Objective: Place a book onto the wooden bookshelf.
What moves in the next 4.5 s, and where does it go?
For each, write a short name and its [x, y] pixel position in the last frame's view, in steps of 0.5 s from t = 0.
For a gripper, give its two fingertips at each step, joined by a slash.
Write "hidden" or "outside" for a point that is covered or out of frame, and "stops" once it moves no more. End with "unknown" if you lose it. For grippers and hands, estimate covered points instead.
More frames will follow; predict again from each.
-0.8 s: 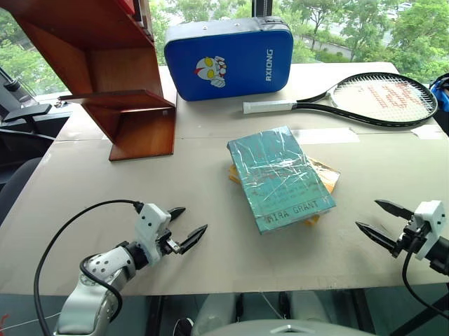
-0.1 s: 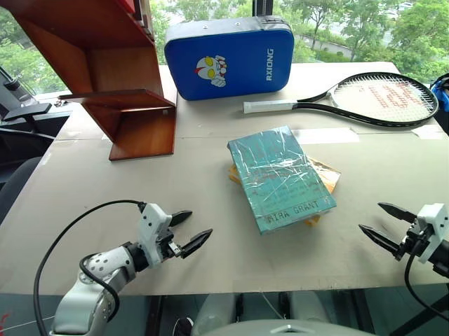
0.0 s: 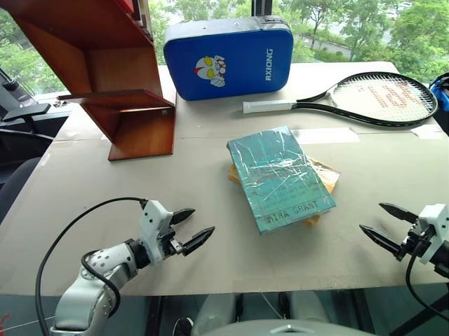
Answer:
teal plastic-wrapped book: [281, 179] [281, 179] [280, 178] [278, 110] [258, 19] [197, 41] [136, 64] [102, 77] stops
left gripper: [195, 210]/[215, 227] [239, 209]/[251, 208] [266, 208]/[272, 198] [248, 145]/[253, 144] [208, 55]/[216, 61] [169, 63]/[174, 69] [130, 71]/[133, 78] [111, 82]/[116, 91] [156, 112]/[168, 131] [201, 143]/[220, 170]
right gripper: [379, 204]/[359, 225] [387, 195]/[371, 229] [395, 193]/[381, 233] [395, 172]/[379, 210] [391, 121]/[374, 158] [383, 110]/[366, 143] [375, 99]/[357, 129] [368, 97]/[349, 123] [366, 127]/[346, 152] [363, 157]/[343, 180]

